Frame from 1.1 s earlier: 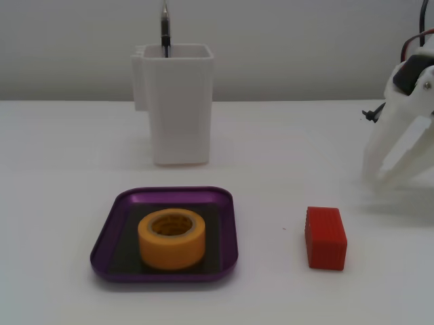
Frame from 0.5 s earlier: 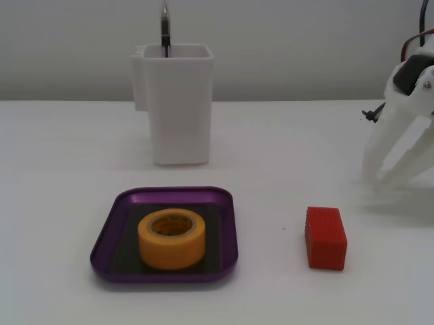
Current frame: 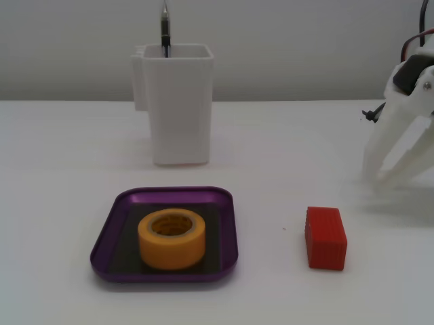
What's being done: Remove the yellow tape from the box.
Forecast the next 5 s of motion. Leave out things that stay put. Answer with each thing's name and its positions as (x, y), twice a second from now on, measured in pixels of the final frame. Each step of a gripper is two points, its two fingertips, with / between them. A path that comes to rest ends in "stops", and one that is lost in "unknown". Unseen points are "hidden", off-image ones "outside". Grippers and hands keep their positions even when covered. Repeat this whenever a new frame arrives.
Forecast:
yellow tape roll: (172, 238) (172, 238) (172, 238) (172, 238) (172, 238) (172, 238) (172, 239) (176, 245) stops
white robot gripper: (366, 183)/(376, 190) (366, 183)/(376, 190) (366, 181)/(376, 191) (345, 120)/(358, 138) (305, 41)/(329, 69) (216, 164)/(264, 164) (165, 211)/(216, 208) (161, 217)/(213, 214) (163, 217)/(216, 213) (165, 222)/(220, 219) (180, 243)/(227, 238)

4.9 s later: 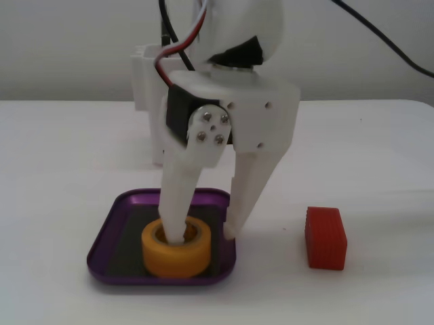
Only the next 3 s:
yellow tape roll: (176, 246) (184, 246) (189, 163) (224, 78) (295, 168) (311, 195) (311, 197)
white robot gripper: (176, 244)/(229, 238) (198, 238)/(222, 237) (206, 156)/(226, 164) (241, 72)/(259, 89) (309, 163)/(326, 170) (312, 182)/(341, 185) (333, 65)/(362, 86)

